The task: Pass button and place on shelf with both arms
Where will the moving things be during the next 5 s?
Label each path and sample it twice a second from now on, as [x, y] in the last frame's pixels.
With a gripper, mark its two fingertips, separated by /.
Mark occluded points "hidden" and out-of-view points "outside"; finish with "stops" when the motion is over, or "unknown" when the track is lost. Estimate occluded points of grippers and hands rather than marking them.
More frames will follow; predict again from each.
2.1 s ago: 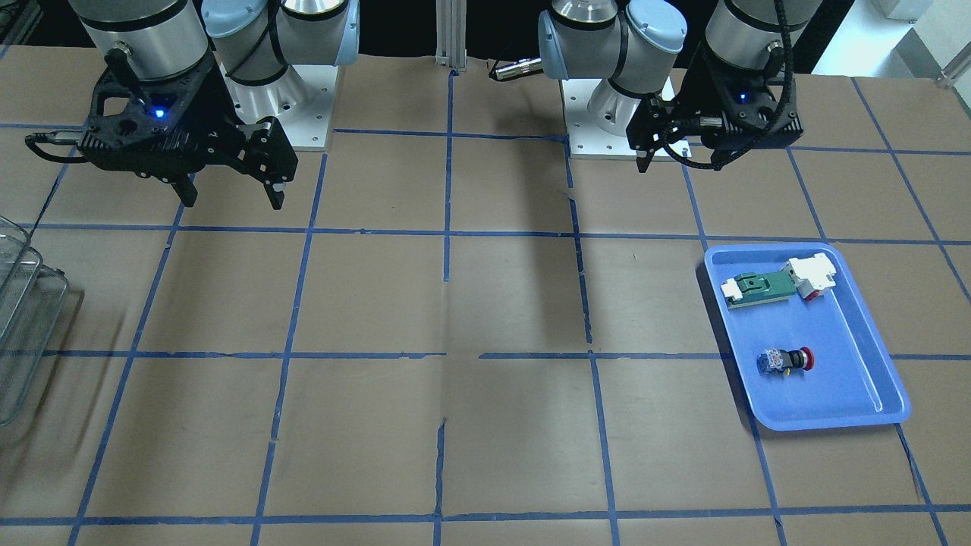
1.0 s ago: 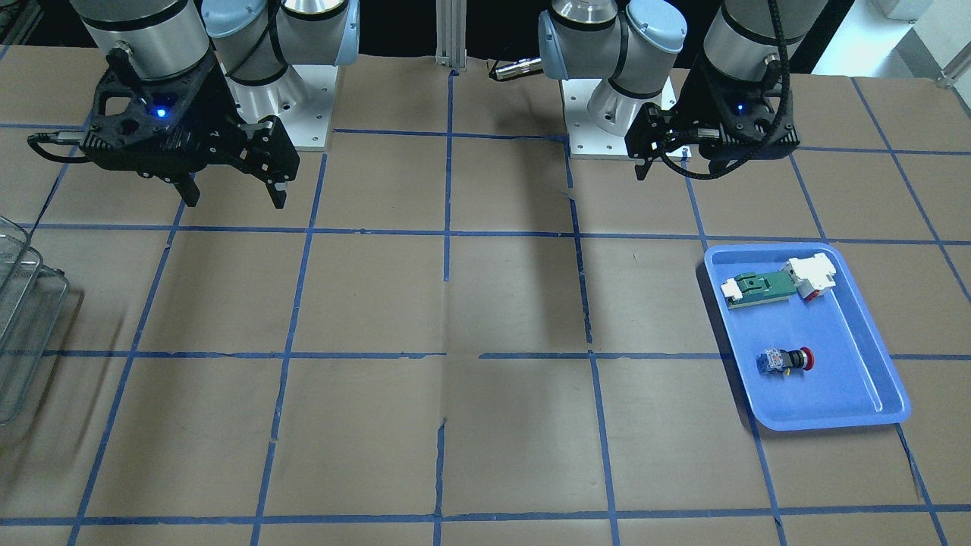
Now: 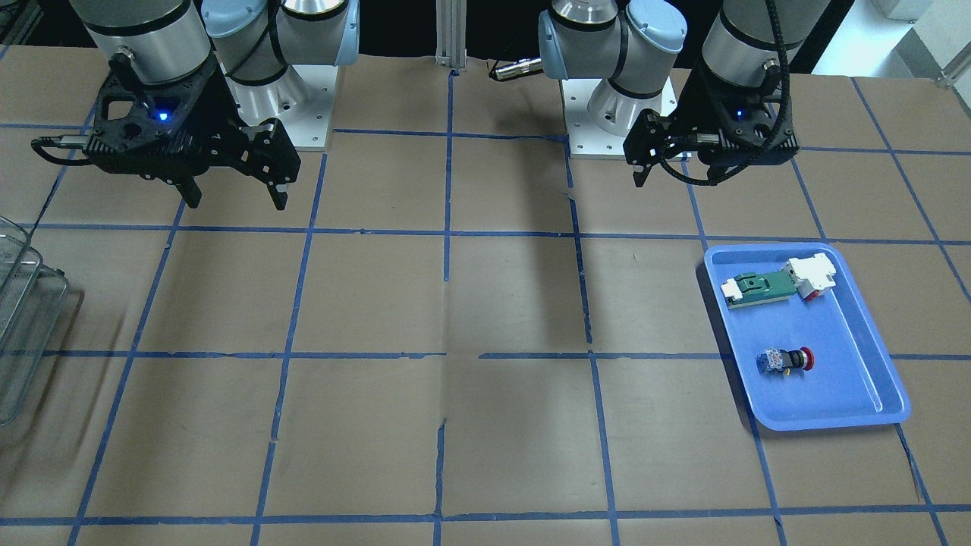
robot's left gripper: [706, 182]/[639, 183] [705, 183]/[638, 183] [720, 186]/[654, 189] [813, 216]/[757, 233] [884, 239]/[851, 274] [871, 274]/[873, 321] [847, 312]/[863, 361] [830, 339]/[854, 388] [814, 345]/[839, 394] [805, 342]/[828, 391] [799, 341]/[821, 389]

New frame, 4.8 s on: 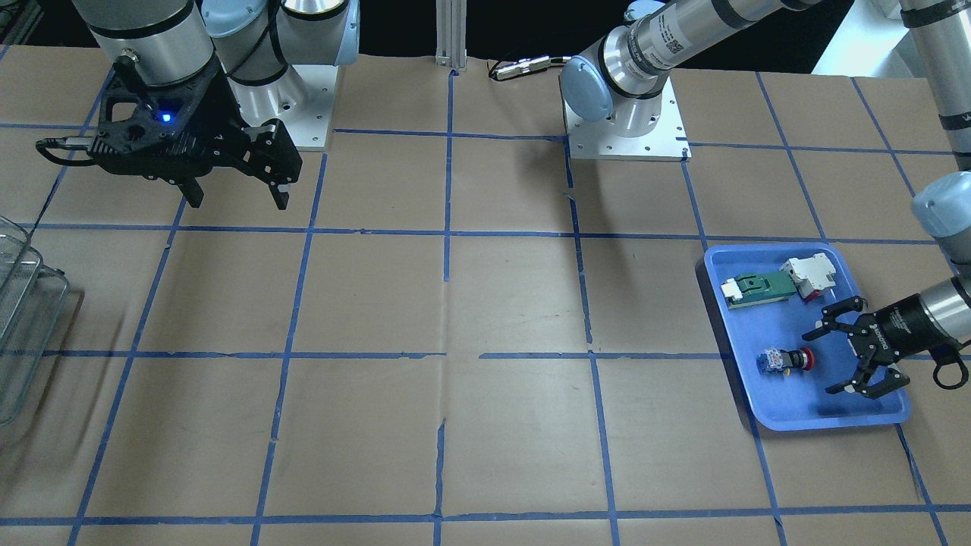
red-capped push button: [787, 359] [787, 359] [787, 359] [788, 356] [790, 349] [754, 335] [646, 309] [538, 282] [451, 268] [392, 261] [375, 254]
robot's left gripper: [801, 341]/[822, 389] [796, 341]/[817, 389] [791, 339]/[809, 384] [789, 348]/[799, 375] [787, 338]/[794, 360] [795, 335]/[802, 359] [731, 321]/[737, 348] [573, 282]/[574, 310] [452, 258]/[451, 287] [406, 251]/[407, 281] [379, 245]/[381, 275]
robot's right gripper: [281, 205]/[202, 203] [281, 205]/[202, 203] [281, 206]/[202, 203] [281, 206]/[202, 203] [282, 205]/[202, 203] [283, 204]/[203, 203] [284, 202]/[203, 204] [295, 192]/[214, 209] [291, 185]/[215, 223] [276, 184]/[220, 241] [290, 171]/[270, 232]

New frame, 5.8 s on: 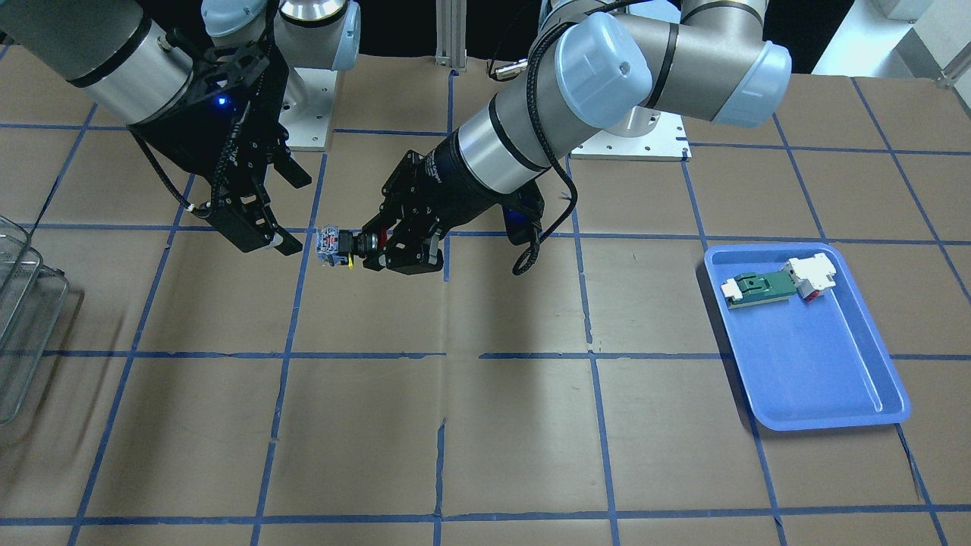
red-capped push button: [349, 244] [347, 242] [345, 239] [345, 238] [347, 238] [349, 238] [336, 247] [319, 258] [273, 273] [160, 297] hidden
robot's left gripper: [368, 236]/[369, 265] [367, 232]/[369, 261] [367, 230]/[368, 259] [367, 229]/[368, 258] [366, 227]/[367, 256] [367, 226]/[368, 255] [370, 215]/[374, 264] [387, 208]/[391, 273] [508, 265]/[507, 324] [651, 249]/[621, 292] [731, 205]/[675, 228]
robot's right gripper: [306, 185]/[297, 247] [318, 194]/[305, 258] [330, 201]/[319, 265] [339, 199]/[331, 263] [344, 222]/[339, 265] [348, 236]/[346, 264] [349, 240]/[347, 268] [345, 245]/[342, 272] [269, 270]/[259, 299] [159, 291]/[144, 320] [14, 319]/outside

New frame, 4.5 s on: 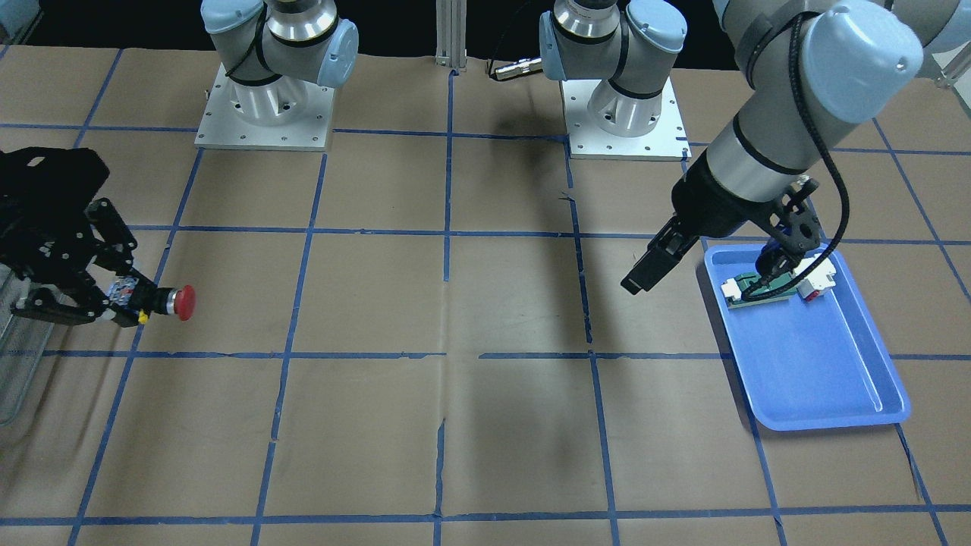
robot's left gripper: [658, 247]/[626, 289] [734, 201]/[678, 224] [742, 163]/[675, 177] [737, 159]/[668, 164] [721, 158]/[653, 158] stops
robot's right gripper: [152, 292]/[136, 322] [4, 321]/outside outside outside outside outside outside [160, 192]/[83, 238] [265, 192]/[182, 219] [256, 208]/[169, 215] [242, 210]/[160, 205]

